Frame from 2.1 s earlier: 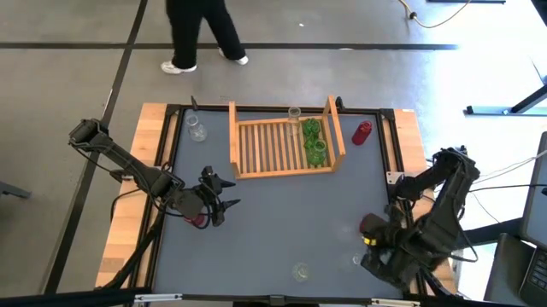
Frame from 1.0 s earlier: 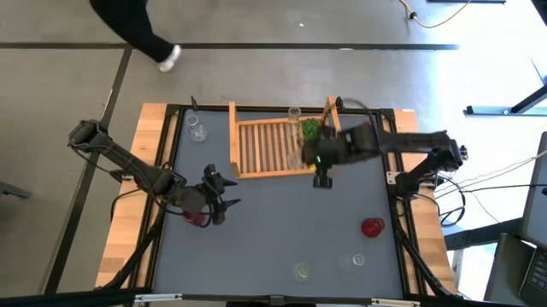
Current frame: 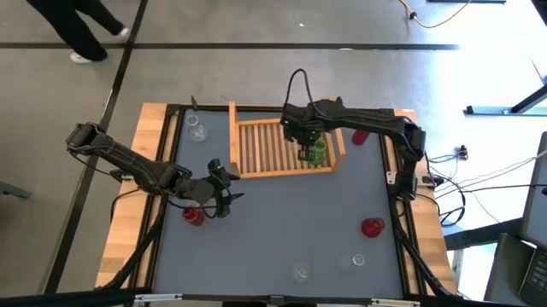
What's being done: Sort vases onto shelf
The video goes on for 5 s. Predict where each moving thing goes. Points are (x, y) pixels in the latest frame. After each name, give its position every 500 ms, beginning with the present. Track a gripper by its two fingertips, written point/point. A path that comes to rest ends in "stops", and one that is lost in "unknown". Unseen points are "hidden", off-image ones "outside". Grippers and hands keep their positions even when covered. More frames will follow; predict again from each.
robot's left gripper: (241, 179)/(244, 194) (241, 179)/(244, 194) (241, 179)/(244, 194) (241, 179)/(244, 194) (241, 179)/(244, 193) (242, 179)/(245, 194) (251, 201)/(253, 217) (259, 214)/(261, 229) (259, 217)/(260, 233) stops
robot's right gripper: (302, 140)/(302, 140) (299, 140)/(299, 139) (298, 139)/(299, 134) (299, 138)/(300, 129) (309, 171)/(308, 161) (341, 197)/(342, 187) (344, 225)/(346, 214) (318, 253)/(318, 241) (306, 281)/(302, 269) (300, 283)/(296, 263) (304, 286)/(299, 262)

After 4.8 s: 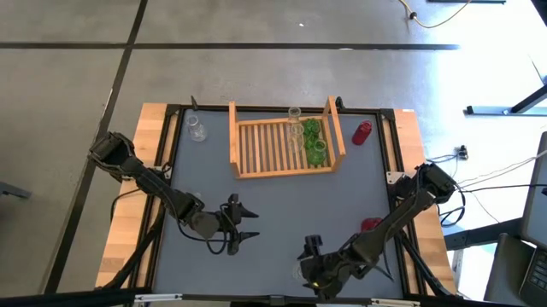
clear glass vase: (301, 272) (301, 272) (300, 269) (300, 259) (298, 227) (298, 187) (297, 168) (297, 153) stops
robot's left gripper: (259, 217)/(259, 233) (259, 217)/(259, 233) (259, 217)/(259, 233) (259, 217)/(259, 233) (259, 217)/(260, 232) (260, 216)/(261, 232) (263, 208)/(265, 223) (266, 208)/(266, 223) stops
robot's right gripper: (304, 284)/(299, 260) (301, 279)/(297, 261) (301, 271)/(299, 263) (299, 261)/(296, 252) (297, 231)/(296, 223) (293, 183)/(293, 175) (293, 154)/(294, 146) (294, 152)/(295, 145) (294, 156)/(295, 148) (293, 157)/(295, 146) (296, 156)/(297, 143)

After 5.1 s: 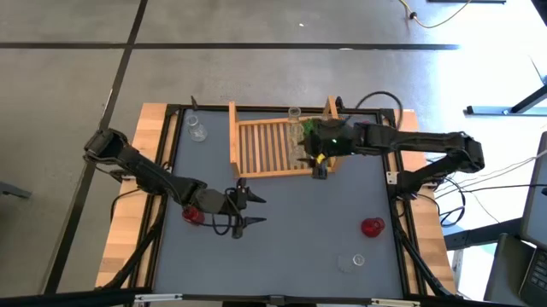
clear glass vase: (197, 129) (197, 129) hidden (197, 129) (197, 129) (197, 129) (197, 129) (197, 129) (197, 129) (197, 127) (200, 111)
robot's left gripper: (267, 202)/(266, 218) (236, 152)/(244, 165) (205, 125)/(217, 135) (186, 110)/(200, 119) (187, 111)/(202, 118) (185, 114)/(199, 120) (187, 112)/(201, 117) (186, 117)/(200, 122) (188, 121)/(201, 125) (190, 121)/(200, 126) (187, 103)/(198, 109)
robot's right gripper: (297, 160)/(298, 146) (307, 192)/(305, 177) (302, 192)/(301, 177) (297, 194)/(296, 179) stops

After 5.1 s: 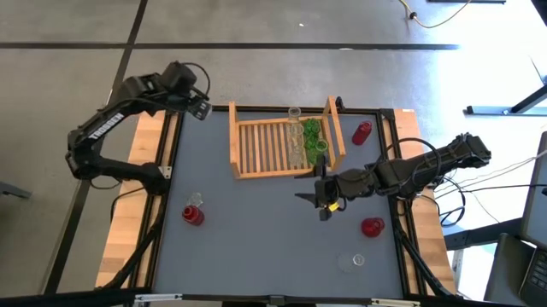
clear glass vase: (201, 107) (241, 109) (267, 120) (273, 124) stops
robot's left gripper: (189, 96)/(200, 102) (235, 99)/(243, 109) (262, 105)/(269, 115) (270, 114)/(276, 123) (272, 115)/(278, 124) (272, 115)/(280, 126) (271, 109)/(278, 121) (258, 145)/(261, 161) (249, 181)/(246, 201) (254, 205)/(248, 226) (254, 208)/(249, 228)
robot's right gripper: (295, 194)/(295, 179) (296, 204)/(294, 190) (302, 209)/(299, 194) (302, 219)/(299, 205) (300, 220)/(296, 206) (300, 220)/(297, 206) (300, 219)/(297, 206) (302, 223)/(299, 209) (298, 223)/(296, 208) (311, 243)/(308, 228) (345, 269)/(345, 254)

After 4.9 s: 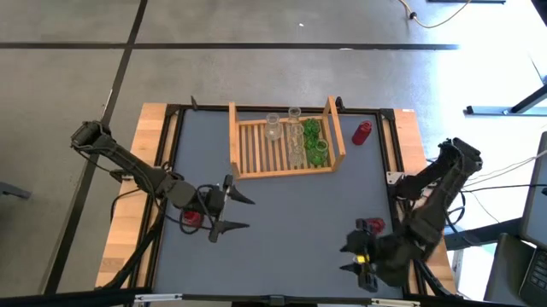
clear glass vase: (351, 262) (351, 262) (351, 262) (351, 262) (349, 260) (339, 251) (317, 232) (294, 212) (283, 172) (276, 148) (275, 146)
robot's left gripper: (254, 204)/(250, 225) (253, 212)/(247, 233) (252, 213)/(246, 234) (252, 213)/(246, 234) (252, 213)/(246, 234) (252, 212)/(247, 233) (253, 210)/(247, 231) (253, 209)/(248, 230) (256, 201)/(252, 221) (258, 192)/(256, 212) (259, 188)/(258, 208)
robot's right gripper: (340, 267)/(341, 252) (355, 265)/(357, 250) (354, 264)/(356, 249) (355, 265)/(357, 250) (356, 262)/(357, 254) (340, 253)/(341, 245) (313, 237)/(313, 229) (299, 217)/(299, 209) (286, 170)/(286, 162) (279, 142)/(280, 135) (276, 144)/(277, 137)

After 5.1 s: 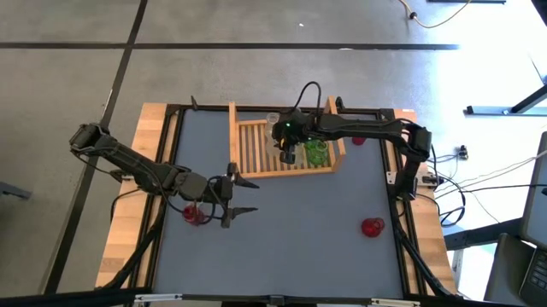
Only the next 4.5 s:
small clear glass vase: (195, 201) (195, 201) (195, 201) (195, 201) (195, 201) hidden hidden hidden hidden (219, 206)
robot's left gripper: (259, 188)/(258, 208) (259, 188)/(258, 208) (259, 188)/(258, 208) (256, 180)/(257, 199) (227, 168)/(231, 186) (189, 177)/(198, 191) (182, 184)/(191, 198) (185, 187)/(193, 199) (188, 190)/(192, 198) (201, 189)/(204, 197)
robot's right gripper: (275, 144)/(276, 138) (275, 142)/(276, 135) (274, 143)/(277, 130) (285, 172)/(285, 158) (292, 196)/(291, 182) (294, 211)/(293, 197) (294, 211)/(293, 197) (294, 211)/(293, 197) (296, 210)/(294, 196) (301, 209)/(299, 195)

